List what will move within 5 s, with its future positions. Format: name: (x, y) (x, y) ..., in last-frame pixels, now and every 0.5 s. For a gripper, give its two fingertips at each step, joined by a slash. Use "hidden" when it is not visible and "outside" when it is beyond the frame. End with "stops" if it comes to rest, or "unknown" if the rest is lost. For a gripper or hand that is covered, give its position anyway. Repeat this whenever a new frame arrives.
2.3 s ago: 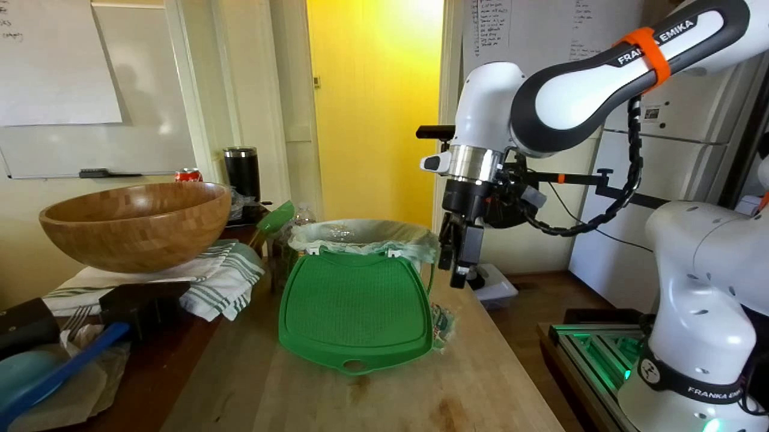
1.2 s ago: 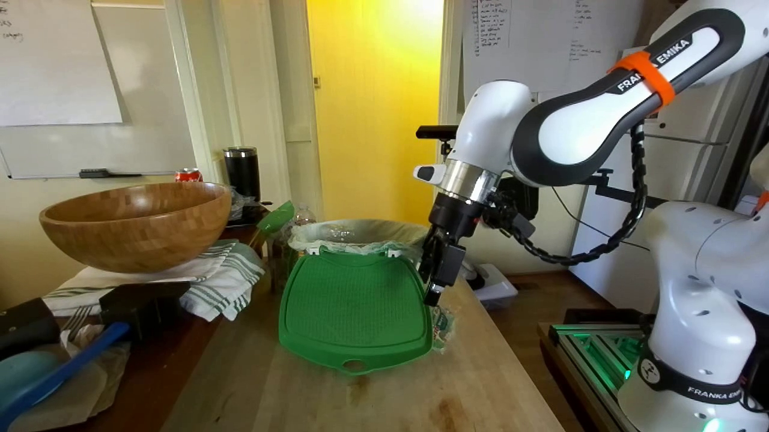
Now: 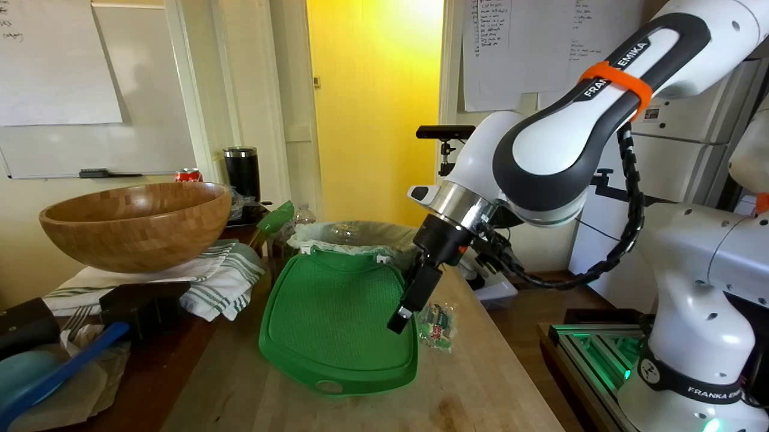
green bin lid: (340, 322) (336, 321) (335, 316) (341, 306) (348, 292) (347, 297) (337, 300) (331, 303) (329, 305) (330, 306) (330, 290)
white bin with liner: (353, 283) (351, 283) (349, 282) (347, 279) (342, 275) stops
gripper: (394, 312)/(394, 331) (388, 313)/(386, 326) (388, 315)/(388, 331) (401, 313)/(409, 337) (403, 283)/(412, 308) (401, 288)/(406, 309) (393, 296)/(391, 311) (381, 289)/(375, 292) (378, 296)/(375, 299) (379, 298)/(378, 298) (382, 291)/(382, 290)

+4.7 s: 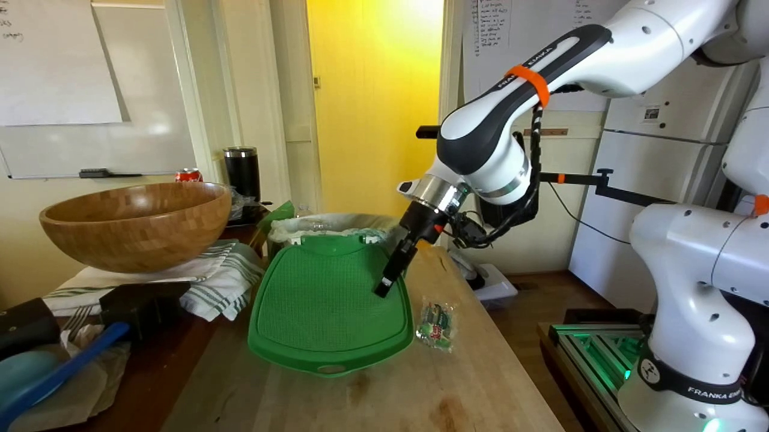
green bin lid: (330, 306) (329, 282) (331, 276) (330, 286) (330, 292) (331, 294) (333, 296) (325, 298) (317, 299) (310, 300) (308, 301)
white bin with liner: (339, 275) (340, 271) (340, 271) (335, 274) (333, 275) (333, 275) (333, 275) (329, 275) (324, 275) stops
gripper: (380, 297)/(379, 298) (383, 282)/(383, 282) (386, 274)/(385, 273) (378, 278)/(377, 279) (380, 288)/(380, 290) (387, 292)/(384, 302) (392, 295)/(384, 310) (383, 298)/(370, 308) (372, 303)/(358, 310) (369, 310)/(355, 315) (370, 327)/(365, 331)

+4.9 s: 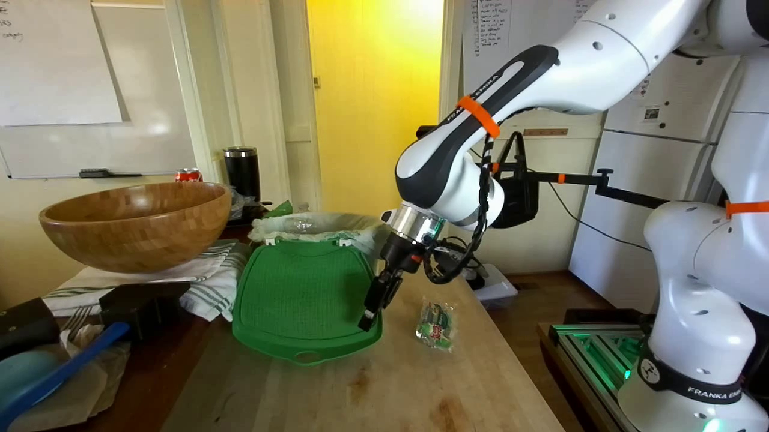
green bin lid: (308, 301) (308, 301) (308, 303) (317, 311) (332, 323) (353, 325) (368, 326) (364, 309) (353, 285) (347, 286) (339, 280)
gripper: (370, 325)/(364, 330) (370, 326)/(368, 327) (372, 325)/(371, 327) (374, 329)/(374, 330) (395, 332)/(395, 333) (425, 316)/(426, 317) (439, 301)/(441, 301) (444, 297)/(445, 296) (431, 282)/(431, 280) stops

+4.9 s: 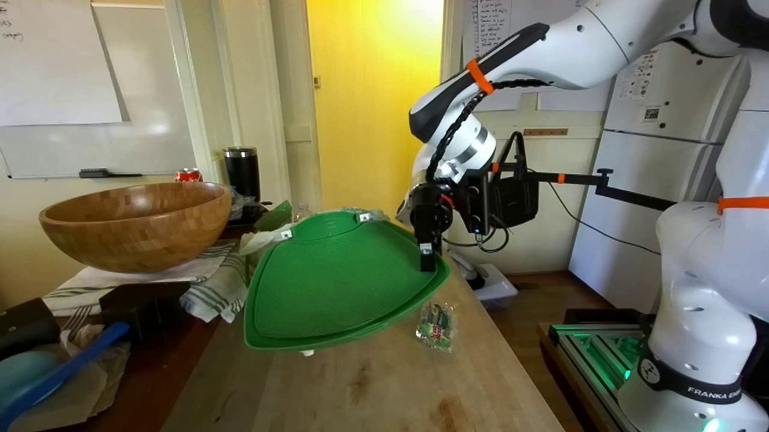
green bin lid: (341, 282) (327, 267) (315, 271) (313, 275) (301, 269) (294, 272) (290, 282) (303, 274) (323, 256) (338, 237) (333, 216)
gripper: (431, 282)/(430, 279) (416, 269)/(415, 265) (402, 277)/(401, 273) (401, 290)/(400, 287) (388, 269)/(386, 264) (390, 259)/(387, 254) (391, 262)/(387, 257) (397, 251)/(394, 246) (422, 226)/(418, 221) (430, 213)/(426, 209) (425, 189)/(422, 185)

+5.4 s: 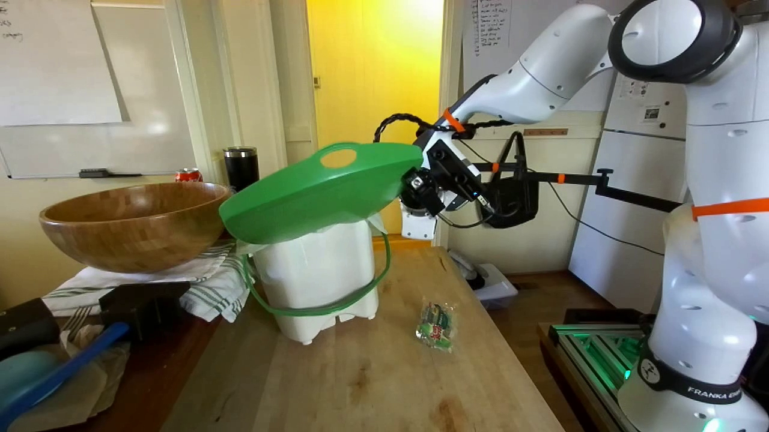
green bin lid: (321, 193) (323, 204) (325, 209) (326, 202) (343, 225) (354, 243) (343, 228) (329, 208) (330, 195) (336, 186) (328, 183)
white bin with liner: (312, 270) (306, 271) (301, 272) (301, 272) (299, 272) (295, 269) (295, 267) (297, 268) stops
gripper: (411, 174)/(407, 171) (408, 182)/(404, 179) (409, 177)/(404, 175) (405, 171)/(400, 169) (415, 185)/(411, 183) (422, 201)/(417, 199) (408, 179)/(403, 177) (398, 168)/(392, 167) (393, 168)/(383, 165) (392, 187)/(360, 178) (391, 181)/(353, 167)

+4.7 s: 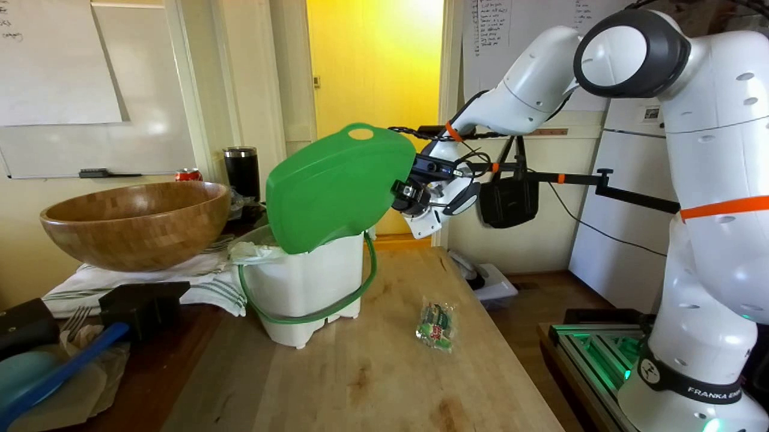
green bin lid: (339, 187) (322, 181) (300, 179) (299, 176) (306, 177) (310, 177) (314, 177) (312, 176) (309, 174) (316, 172) (327, 172)
gripper: (394, 188)/(357, 176) (387, 177)/(351, 161) (366, 177)/(335, 155) (357, 176)/(330, 151) (367, 184)/(340, 162) (375, 172)/(352, 148) (372, 161)/(352, 134) (358, 179)/(336, 145) (355, 174)/(334, 136) (363, 177)/(345, 144) (368, 176)/(352, 146)

